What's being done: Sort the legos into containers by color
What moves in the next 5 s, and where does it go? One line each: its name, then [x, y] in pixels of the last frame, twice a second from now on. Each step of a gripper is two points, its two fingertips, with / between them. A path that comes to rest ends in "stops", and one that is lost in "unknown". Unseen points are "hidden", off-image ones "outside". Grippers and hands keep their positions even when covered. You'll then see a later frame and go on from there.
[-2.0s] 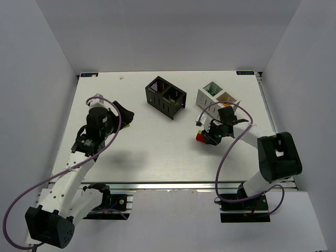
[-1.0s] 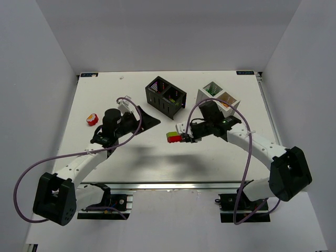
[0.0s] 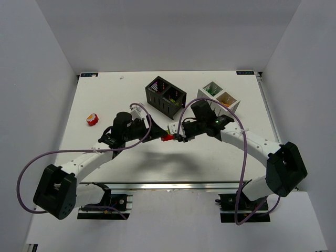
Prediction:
long red lego brick: [167, 138] [167, 138] [167, 138] [167, 139] [168, 146] [172, 145] [180, 139] [187, 133] [187, 127] [182, 108] [168, 81]
small lime lego brick: [165, 133] [165, 133] [165, 133] [165, 134] [166, 131] [168, 121] [170, 105] [172, 92] [174, 97] stops
robot's left gripper: [159, 136]/[167, 133] [164, 134]/[168, 133] [164, 135]/[167, 133] [164, 135]/[167, 133] [163, 132]/[167, 131] [162, 129]/[166, 128] [165, 95]/[170, 93] [168, 91]/[173, 89] [165, 94]/[174, 89] [135, 95]/[150, 89] [113, 129]/[127, 120]
robot's right gripper: [173, 139]/[172, 134] [172, 139]/[171, 134] [173, 139]/[171, 135] [172, 140]/[171, 135] [174, 146]/[172, 142] [174, 150]/[172, 145] [182, 148]/[182, 143] [191, 138]/[191, 133] [191, 135]/[192, 130] [184, 109]/[185, 105] [166, 80]/[168, 77]

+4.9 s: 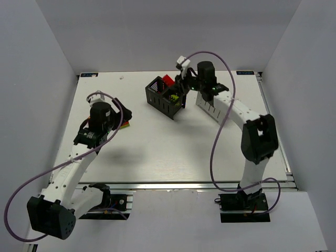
long red lego brick: [169, 81] [162, 79] [156, 77] [159, 88] [161, 91] stops
robot's left gripper: [116, 120]/[130, 111] [108, 135]/[121, 125] [106, 140]/[119, 129] [105, 141]/[119, 130] [107, 140]/[121, 129] [112, 127]/[127, 120] [114, 116]/[130, 120] [119, 119]/[130, 129] [119, 116]/[129, 126] [120, 120]/[126, 125] [125, 122]/[130, 124]
robot's right gripper: [171, 87]/[173, 84] [160, 82]/[163, 80] [157, 83]/[160, 81] [157, 84]/[161, 80] [157, 91]/[165, 81] [173, 99]/[173, 91] [177, 116]/[178, 105] [178, 117]/[179, 106] [179, 118]/[180, 107] [180, 119]/[181, 109] [181, 121]/[181, 111]

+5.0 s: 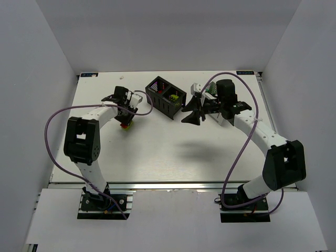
red lego brick: [125, 124] [142, 119] [151, 118] [158, 118] [159, 118] [160, 119] [159, 119] [153, 116] [148, 114] [145, 111] [146, 101]
long lime lego brick: [128, 127] [147, 120] [156, 118] [163, 117] [164, 118] [165, 119] [164, 120] [166, 116] [171, 106] [177, 91] [175, 89]
robot's left gripper: [124, 122]/[129, 125] [141, 119]/[146, 119] [156, 117]/[159, 118] [159, 117]/[161, 118] [160, 117]/[162, 118] [160, 118]/[162, 119] [159, 119]/[162, 120] [159, 119]/[161, 120] [145, 111]/[148, 112] [144, 110]/[147, 110] [145, 101]/[149, 100]
robot's right gripper: [181, 120]/[181, 111] [174, 127]/[175, 119] [160, 120]/[162, 118] [161, 119]/[159, 116] [163, 119]/[161, 116] [163, 119]/[161, 117] [164, 119]/[162, 116] [164, 118]/[163, 116] [176, 93]/[177, 91] [176, 89]/[179, 85] [173, 89]/[176, 85]

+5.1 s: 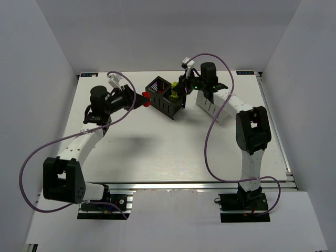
red lego brick: [146, 99] [155, 85] [157, 83] [159, 85] [160, 90] stops
long lime lego brick: [175, 89] [171, 99] stops
robot's left gripper: [146, 99]/[149, 99] [154, 85]/[158, 84] [156, 82]/[161, 82] [155, 78]/[162, 78] [155, 80]/[164, 79] [127, 89]/[142, 86] [86, 122]/[101, 112] [83, 135]/[96, 129] [81, 129]/[94, 128] [82, 118]/[97, 119] [85, 113]/[98, 115]
robot's right gripper: [173, 89]/[176, 85] [174, 97]/[181, 87] [184, 100]/[186, 92] [184, 104]/[186, 96] [184, 103]/[187, 95] [188, 115]/[190, 100] [185, 122]/[187, 108] [185, 124]/[186, 110] [185, 123]/[186, 109] [183, 118]/[184, 105] [183, 117]/[184, 104]

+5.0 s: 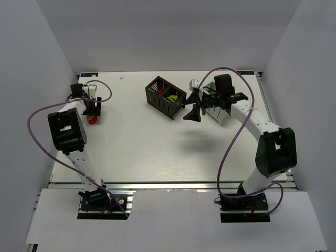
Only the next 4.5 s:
rounded red printed lego: [92, 119] [95, 118] [98, 116] [103, 113] [124, 99] [145, 85] [152, 85] [155, 87] stops
robot's left gripper: [85, 113]/[98, 115] [90, 114]/[98, 115] [92, 117]/[99, 116] [103, 107]/[109, 105] [132, 92]/[138, 91] [144, 76]/[149, 74] [155, 76]/[159, 73] [155, 74]/[162, 71] [151, 75]/[163, 72] [127, 82]/[143, 81]
robot's right gripper: [183, 117]/[184, 104] [183, 117]/[184, 104] [183, 117]/[184, 104] [183, 117]/[185, 105] [184, 111]/[184, 111] [188, 116]/[188, 116] [193, 115]/[193, 115] [196, 115]/[196, 114] [195, 120]/[200, 107] [201, 108]/[212, 99]

